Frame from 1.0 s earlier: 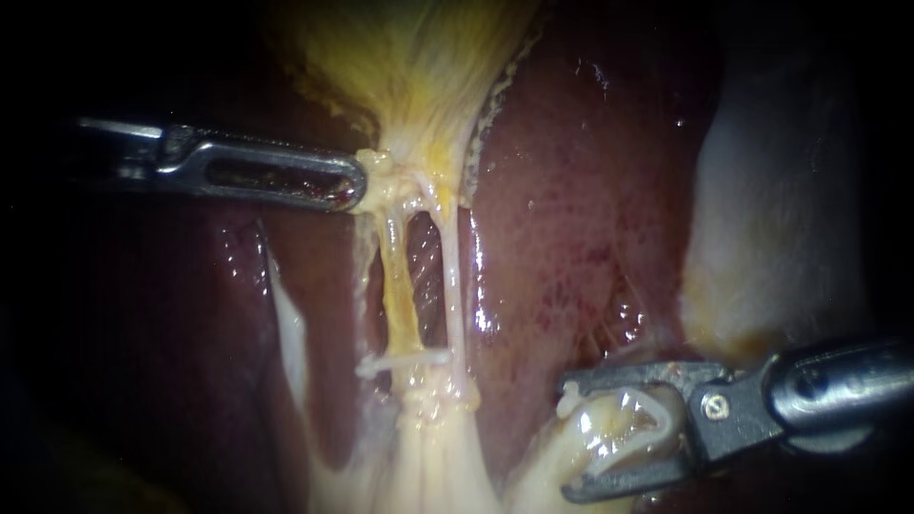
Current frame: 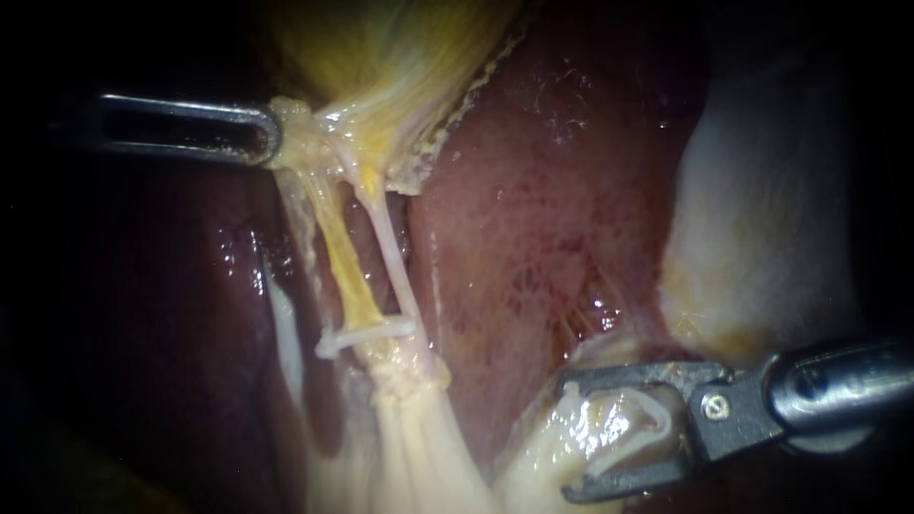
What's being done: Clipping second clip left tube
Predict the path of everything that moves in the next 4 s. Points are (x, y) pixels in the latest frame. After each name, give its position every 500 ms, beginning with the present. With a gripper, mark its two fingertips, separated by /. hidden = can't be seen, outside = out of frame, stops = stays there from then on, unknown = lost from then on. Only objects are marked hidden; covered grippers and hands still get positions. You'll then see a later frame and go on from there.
white surgical clip: (623, 425) (573, 394) (498, 366) (448, 341) (438, 316) (429, 308) (414, 305) (375, 336) (355, 348)
white surgical clip: (366, 337) (371, 339) (375, 340) (378, 340) (380, 338) (382, 338) (379, 342) (370, 361) (366, 373)
yellow gallbladder with tubes: (383, 107) (389, 110) (393, 112) (396, 113) (397, 113) (397, 113) (398, 115) stops
left gripper: (281, 134)/(277, 146) (292, 139)/(287, 150) (298, 140)/(292, 152) (302, 142)/(296, 153) (303, 143)/(297, 154) (305, 145)/(299, 156) stops
right gripper: (561, 378)/(566, 494) (518, 347)/(517, 459) (448, 319)/(443, 428) (404, 299)/(389, 404) (397, 278)/(379, 375) (389, 271)/(372, 365) (371, 273)/(358, 363) (327, 308)/(321, 392) (301, 333)/(300, 389)

